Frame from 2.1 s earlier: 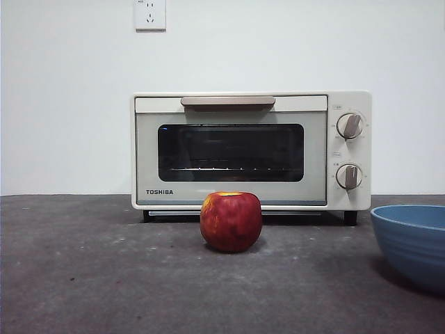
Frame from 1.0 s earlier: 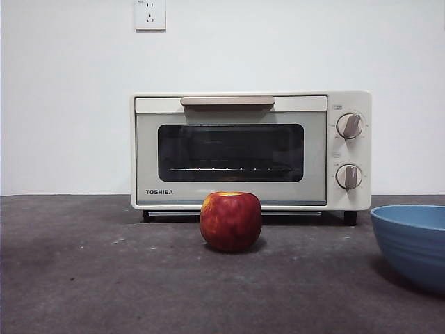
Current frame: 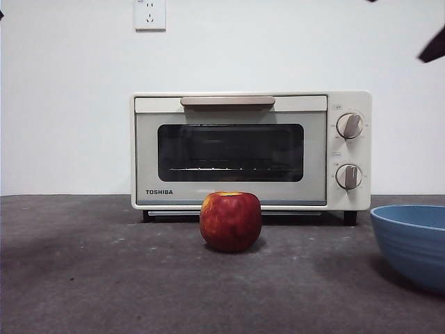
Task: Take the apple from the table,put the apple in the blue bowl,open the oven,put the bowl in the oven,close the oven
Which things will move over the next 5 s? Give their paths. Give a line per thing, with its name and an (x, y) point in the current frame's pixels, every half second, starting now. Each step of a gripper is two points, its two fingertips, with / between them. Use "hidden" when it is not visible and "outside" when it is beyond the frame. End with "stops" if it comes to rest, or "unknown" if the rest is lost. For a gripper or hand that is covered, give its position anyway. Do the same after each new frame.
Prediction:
red apple: (231, 222) (231, 222) (231, 222) (231, 222) (249, 188) (334, 133) (429, 199) (435, 231) (435, 236) stops
left gripper: (1, 19)/(3, 15) (1, 19)/(3, 15) (1, 19)/(3, 15) (1, 19)/(3, 14) (1, 18)/(6, 12) (3, 17)/(10, 8) (4, 19)/(11, 10) (22, 20)/(29, 12) (60, 20)/(65, 12) (150, 51)/(153, 45) (196, 77)/(198, 71)
right gripper: (371, 1)/(420, 59) (224, 88)/(285, 115) (191, 180)/(252, 187) (194, 224)/(255, 221) (218, 187)/(275, 184) (302, 132)/(359, 131) (396, 200)/(444, 198) (403, 190)/(444, 188) (403, 104)/(444, 101) outside outside

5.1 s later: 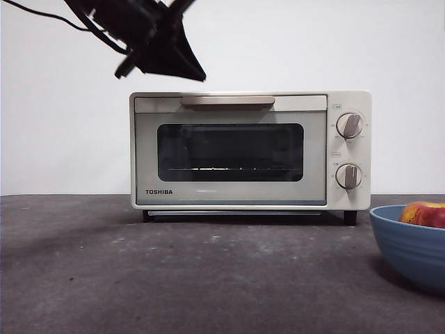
red apple: (435, 237) (435, 237) (435, 237) (435, 237) (435, 237) (435, 237) (435, 237) (431, 230) (395, 178) (314, 107) (268, 130)
blue bowl: (432, 248) (432, 248) (432, 248) (432, 248) (432, 248) (432, 248) (432, 248) (428, 242) (393, 190) (312, 116) (267, 138)
oven door with glass window: (231, 150) (231, 150) (231, 152) (230, 184) (230, 216) stops
left gripper: (203, 81)/(206, 77) (214, 99)/(218, 95) (228, 104)/(232, 99) (212, 182)/(217, 176) (232, 129)/(236, 124) (176, 61)/(181, 55) outside outside outside outside outside
right gripper: outside outside outside outside outside outside outside outside outside (354, 108)/(362, 113) (303, 134)/(309, 138)

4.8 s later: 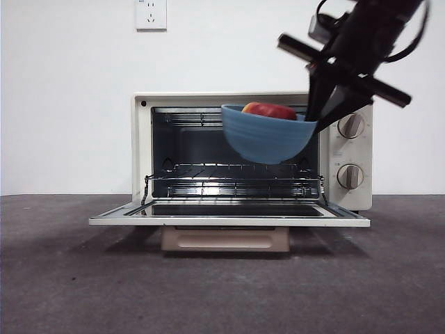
red apple: (269, 126) (265, 138) (260, 145) (256, 146) (256, 146) (256, 146) (256, 146) (256, 146) hidden hidden hidden
blue bowl: (268, 134) (264, 144) (259, 151) (258, 154) (258, 154) (258, 154) (258, 154) (258, 154) (255, 151) stops
oven door with glass window: (230, 216) (230, 216) (230, 216) (230, 216) (230, 216) (230, 216) (230, 215) (233, 167) (232, 150) stops
left gripper: outside outside outside outside (52, 47)/(58, 40) (86, 190)/(91, 184) (114, 237)/(118, 231) (137, 190)/(140, 185) (146, 149)/(148, 145) (134, 119)/(137, 114) (110, 66)/(114, 60)
right gripper: (306, 129)/(312, 134) (298, 142)/(303, 145) (290, 144)/(296, 149) (284, 123)/(299, 136) (292, 86)/(314, 93) outside outside outside outside outside (363, 48)/(378, 57)

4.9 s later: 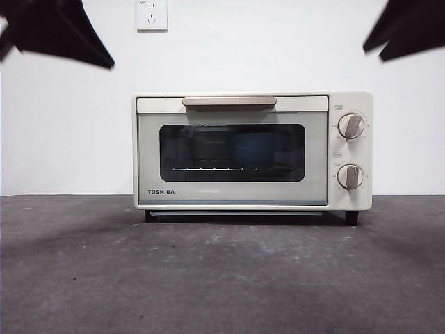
left gripper: (111, 69)/(115, 63) (101, 43)/(105, 36) (101, 43)/(105, 36) (89, 34)/(94, 27) outside outside outside outside outside outside outside
right gripper: (364, 49)/(381, 58) (355, 38)/(360, 46) (358, 39)/(362, 47) (358, 39)/(363, 47) (358, 39)/(363, 47) (358, 39)/(363, 47) (358, 39)/(363, 47) (358, 39)/(363, 47) (366, 34)/(371, 42) (398, 15)/(403, 22) outside

